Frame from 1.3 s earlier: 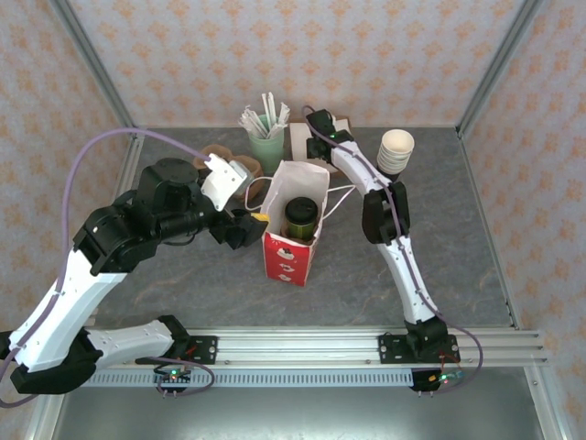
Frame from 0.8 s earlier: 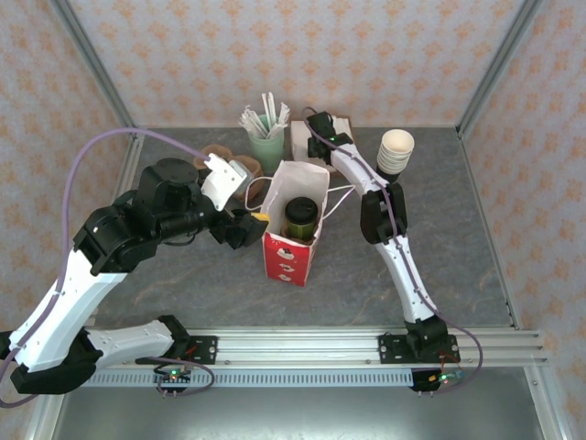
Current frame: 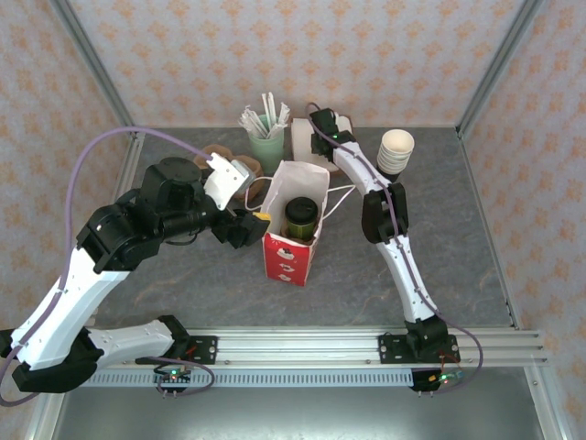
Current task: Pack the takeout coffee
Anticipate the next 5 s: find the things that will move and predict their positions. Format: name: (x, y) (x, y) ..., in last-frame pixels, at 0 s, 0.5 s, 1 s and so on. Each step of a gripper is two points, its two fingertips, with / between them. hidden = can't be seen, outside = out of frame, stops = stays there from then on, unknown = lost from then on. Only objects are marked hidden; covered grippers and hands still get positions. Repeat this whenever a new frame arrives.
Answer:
white paper napkin: (320, 143) (320, 143) (320, 143) (320, 143) (321, 135) (321, 99) (319, 75) (302, 120) (281, 169) (290, 190) (289, 197)
robot's left gripper: (238, 185)/(268, 215) (239, 185)/(268, 217) (239, 186)/(268, 216) (237, 186)/(267, 217) (237, 187)/(267, 217) (238, 188)/(267, 219) (234, 181)/(269, 203) (229, 177)/(266, 183) (235, 184)/(270, 187) (245, 187)/(274, 189) (255, 191)/(272, 193)
robot's right gripper: (319, 144)/(333, 144) (317, 142)/(335, 142) (317, 146)/(336, 146) (321, 146)/(332, 146) (323, 139)/(327, 140) (330, 99)/(331, 99) (335, 79)/(335, 79) (318, 131)/(319, 131) (295, 177)/(296, 177) (304, 196)/(305, 196) (306, 201)/(307, 201)

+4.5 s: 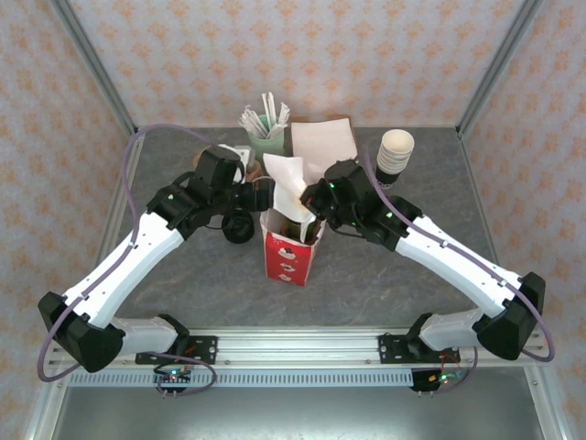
white paper napkin: (290, 190) (289, 197) (292, 204) (293, 208) stops
robot's left gripper: (245, 187)/(274, 189) (255, 191)/(272, 193) (259, 193)/(270, 194) (263, 194)/(269, 194) (265, 194)/(269, 194) (266, 195)/(269, 195) (264, 194)/(268, 195) (236, 169)/(264, 172) (158, 181)/(199, 174) (151, 213)/(184, 203) (156, 198)/(190, 191)
robot's right gripper: (304, 196)/(305, 196) (306, 201)/(307, 201) (311, 206)/(311, 206) (306, 200)/(317, 204) (297, 186)/(308, 189) (292, 186)/(296, 188) (287, 190)/(292, 191) (295, 151)/(308, 154) (386, 172)/(420, 179) (407, 208)/(440, 220) (404, 200)/(435, 210)

